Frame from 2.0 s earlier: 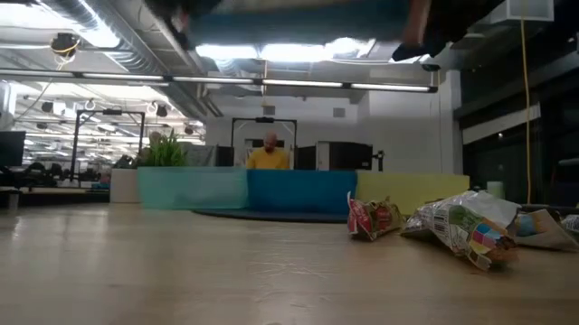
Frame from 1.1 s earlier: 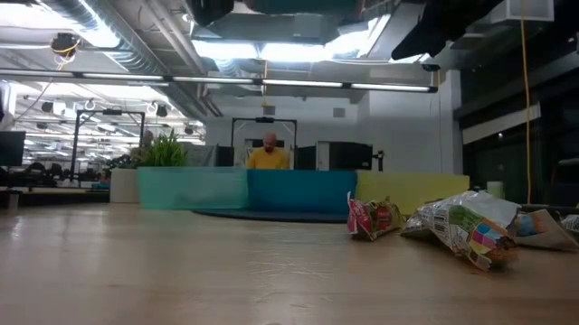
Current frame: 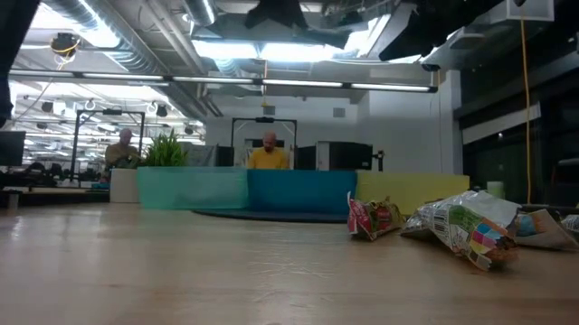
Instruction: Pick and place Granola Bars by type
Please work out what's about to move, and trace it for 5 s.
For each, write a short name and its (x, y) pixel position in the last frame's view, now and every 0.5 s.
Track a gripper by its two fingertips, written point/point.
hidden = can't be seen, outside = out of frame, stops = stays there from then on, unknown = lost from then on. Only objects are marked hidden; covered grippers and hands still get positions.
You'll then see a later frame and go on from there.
blue granola bar: (303, 36) (301, 65) (295, 101) (295, 140) (297, 166) hidden hidden hidden hidden hidden hidden
robot's left gripper: (302, 32)/(303, 31) (292, 62)/(293, 62) (282, 101)/(283, 101) (280, 135)/(281, 135) (287, 162)/(287, 161) (284, 177)/(285, 177) (285, 178)/(285, 178) (283, 173)/(286, 173) (300, 148)/(305, 145) (320, 97)/(325, 90) outside
robot's right gripper: (381, 57)/(380, 58) (381, 59)/(381, 60) (381, 59)/(381, 60) (381, 59)/(381, 60) (381, 59)/(381, 60) (381, 60)/(381, 61) (381, 60)/(381, 61) (381, 60)/(381, 61) (385, 65)/(385, 66) (386, 67)/(386, 68) (378, 44)/(377, 46)

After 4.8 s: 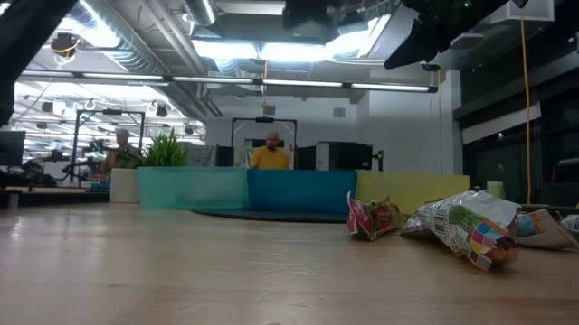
red and green granola bar: (375, 218) (375, 218) (375, 218) (375, 218) (376, 218) (379, 218) (378, 214) (370, 165) (357, 34) (347, 7) (314, 11)
robot's left gripper: (332, 30)/(337, 15) outside (288, 18)/(298, 2) (315, 124)/(322, 111) (368, 147)/(387, 131) (377, 224)/(410, 211) (378, 227)/(398, 222) (390, 177)/(392, 175) (355, 7)/(357, 4) outside (314, 13)/(315, 11)
robot's right gripper: (384, 65)/(384, 65) (377, 18)/(375, 20) (381, 4)/(380, 6) outside (399, 0)/(398, 2) (405, 11)/(403, 13) (407, 15)/(406, 16) (408, 15)/(406, 16) (408, 15)/(406, 16) stops

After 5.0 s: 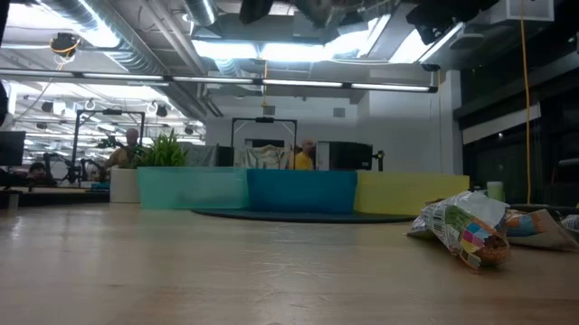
red and green granola bar: (317, 8) (283, 45) (281, 69) (300, 91) (300, 103) (300, 131) (302, 151) (305, 164) hidden hidden hidden
robot's left gripper: (317, 9)/(318, 6) (288, 59)/(289, 58) (284, 72)/(285, 71) (309, 102)/(311, 102) (304, 111)/(305, 110) (301, 144)/(302, 144) (305, 162)/(305, 161) (304, 169)/(304, 170) (307, 190)/(306, 190) stops
robot's right gripper: (410, 19)/(408, 20) (410, 25)/(408, 26) (404, 16)/(403, 17) (400, 13)/(399, 14) (396, 20)/(395, 21) (394, 25)/(393, 26) stops

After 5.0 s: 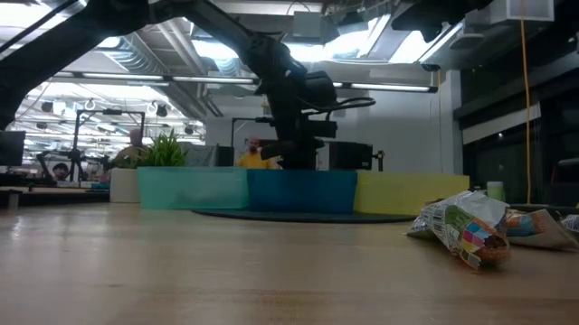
robot's left gripper: (308, 192)/(307, 193) (308, 192)/(305, 194) (308, 191)/(303, 194) (308, 192)/(308, 193) (309, 191)/(309, 191) (318, 156)/(318, 156) (313, 182)/(313, 182) (309, 180)/(307, 181) (329, 79)/(329, 79) outside outside

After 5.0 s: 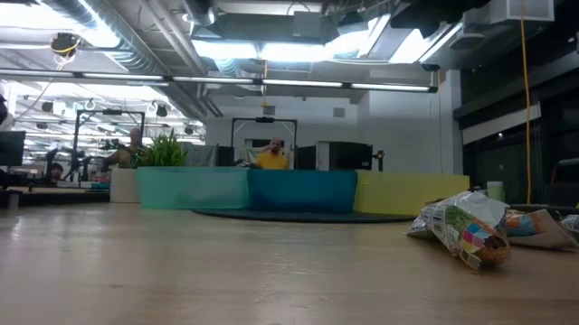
robot's left gripper: outside (172, 28)/(172, 28) (163, 41)/(163, 41) (146, 65)/(146, 65) (144, 71)/(144, 70) stops
robot's right gripper: (392, 23)/(392, 24) (389, 24)/(388, 25) (388, 26)/(388, 26) (389, 34)/(389, 34) (388, 32)/(388, 33) (387, 27)/(387, 28) outside (384, 66)/(383, 82) (423, 133)/(442, 143) (435, 162)/(456, 175) (433, 204)/(458, 213)

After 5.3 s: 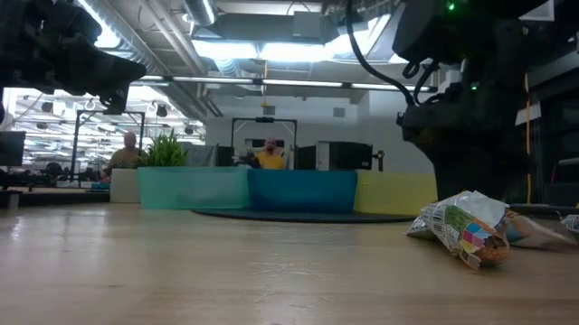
orange and blue granola bar: (511, 228) (511, 221) (498, 192) (457, 78) (439, 63) (421, 49) (410, 73) (402, 121) (399, 157) (401, 167) hidden
robot's right gripper: (435, 220)/(456, 225) (444, 220)/(445, 221) (432, 191)/(433, 192) (412, 95)/(413, 96) (415, 16)/(416, 17) (396, 35)/(397, 36) (396, 63)/(396, 64) (380, 116)/(381, 116) (385, 154)/(386, 155) (389, 169)/(389, 169) (398, 183)/(398, 183)

